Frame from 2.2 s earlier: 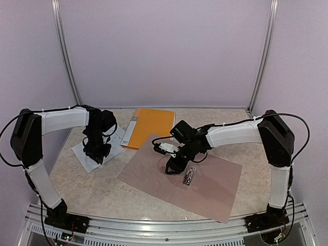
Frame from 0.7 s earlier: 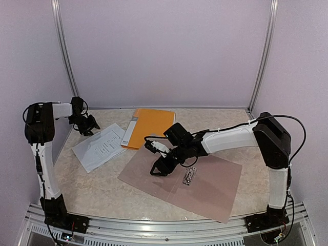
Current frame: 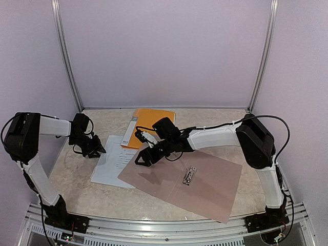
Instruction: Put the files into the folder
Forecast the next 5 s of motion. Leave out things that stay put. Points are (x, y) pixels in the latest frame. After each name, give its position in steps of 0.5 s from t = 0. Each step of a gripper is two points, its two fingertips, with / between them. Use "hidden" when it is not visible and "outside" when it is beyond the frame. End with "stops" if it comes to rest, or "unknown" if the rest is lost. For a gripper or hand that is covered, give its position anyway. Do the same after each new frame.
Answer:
white sheet with sparse text: (118, 161) (119, 161) (120, 161) (121, 162) (124, 162) (126, 162) (126, 162) (127, 163) (127, 163) (125, 162) (118, 164)
white sheet with dense text: hidden hidden hidden hidden hidden hidden hidden hidden hidden (125, 163) (118, 165)
pink folder with metal clip: (184, 176) (187, 176) (197, 178) (206, 177) (211, 176) stops
left gripper: (99, 157)/(106, 152) (100, 158)/(106, 155) (100, 161)/(106, 158) (100, 163)/(106, 160) (102, 165)/(107, 163) (103, 167)/(107, 164) (103, 168)/(108, 165) (105, 169)/(109, 166) (106, 168)/(109, 166) (104, 166)/(106, 164) (98, 165)/(99, 164)
right gripper: (135, 162)/(137, 165) (154, 173)/(156, 175) (181, 177)/(184, 179) (193, 172)/(195, 174) (174, 163)/(176, 164) (145, 165)/(146, 167) (144, 171)/(146, 173) (142, 173)/(144, 175) stops

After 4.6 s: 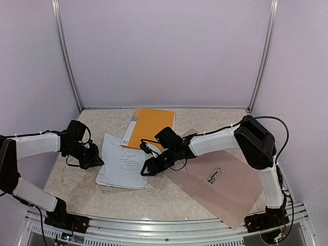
white sheet with sparse text: (124, 162) (116, 164) (117, 166) (113, 163) (124, 155) (146, 144) (165, 144) (173, 160) (171, 171) (171, 168) (182, 155)
white sheet with dense text: (124, 163) (116, 165) (116, 167) (114, 169) stops
left gripper: (103, 165)/(104, 163) (96, 166)/(97, 164) (96, 165)/(97, 164) (94, 158)/(95, 156) (104, 149)/(105, 147) (125, 139)/(126, 138) (144, 139)/(146, 137) (156, 152)/(158, 150) (153, 161)/(155, 159) (154, 156)/(156, 154) (152, 154)/(155, 152)
right gripper: (140, 174)/(142, 176) (141, 174)/(142, 176) (141, 174)/(142, 176) (141, 174)/(142, 176) (155, 162)/(156, 164) (179, 141)/(180, 143) (198, 130)/(198, 132) (201, 137)/(202, 140) (195, 145)/(196, 147) (192, 151)/(193, 153) (201, 143)/(202, 145)

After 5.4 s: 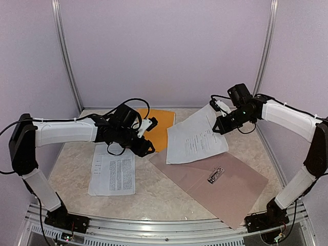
white sheet with sparse text: (197, 139) (211, 145) (218, 150) (217, 150) (218, 152) (218, 152) (217, 153) (215, 154) (213, 155) (208, 157) (209, 153)
left gripper: (150, 154)/(155, 150) (165, 159)/(170, 156) (182, 166)/(188, 158) (181, 180)/(189, 168) (184, 180)/(191, 168) (186, 181)/(193, 169) (182, 180)/(188, 171) (178, 178)/(182, 173) (175, 177)/(177, 175) stops
right gripper: (213, 130)/(214, 132) (226, 135)/(228, 137) (233, 139)/(236, 141) (234, 140)/(236, 142) (234, 142)/(237, 144) (234, 142)/(237, 144) (233, 142)/(236, 144) (232, 143)/(234, 144) (229, 143)/(232, 145) (223, 144)/(226, 145) (224, 142)/(226, 144)

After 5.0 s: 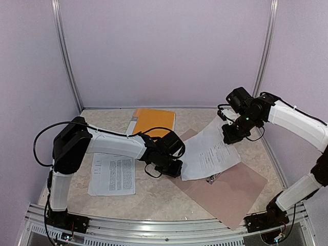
white sheet with sparse text: (209, 153) (210, 153) (212, 155) (214, 158) (219, 163) (212, 165) (202, 168) (198, 164) (195, 159) stops
pink folder with metal clip: (210, 176) (210, 176) (210, 176) (210, 176) (207, 176) (201, 177) stops
left gripper: (177, 177)/(179, 175) (177, 177)/(179, 175) (178, 177)/(180, 175) (178, 177)/(180, 175) (173, 178)/(175, 176) (165, 178)/(167, 177) (161, 178)/(163, 177) (162, 179)/(164, 177) (163, 179)/(165, 177) (165, 180)/(167, 177) (168, 178)/(170, 175)
right gripper: (224, 142)/(226, 143) (227, 147)/(228, 149) (229, 151)/(230, 153) (230, 154)/(231, 156) (237, 154)/(239, 156) (229, 155)/(230, 157) (216, 155)/(218, 157) (211, 150)/(213, 152) (206, 146)/(209, 148) (206, 142)/(208, 144) (204, 143)/(206, 145)

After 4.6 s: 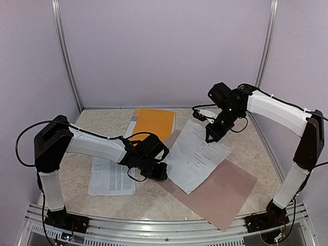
white sheet with sparse text: (195, 156) (193, 157) (192, 155) (190, 156) (187, 155) (184, 154) (182, 153) (181, 154) stops
left gripper: (165, 180)/(167, 177) (169, 177)/(171, 174) (167, 173)/(169, 170) (161, 171)/(163, 168) (155, 169)/(158, 165) (152, 168)/(155, 164) (150, 170)/(153, 166) (149, 175)/(152, 171) (148, 179)/(151, 176) (148, 181)/(151, 178) (152, 179)/(154, 176)
right gripper: (206, 141)/(208, 143) (204, 143)/(206, 146) (201, 140)/(203, 143) (203, 143)/(204, 144) (201, 142)/(202, 144) (198, 140)/(199, 142) (193, 139)/(195, 141) (192, 140)/(194, 141) stops

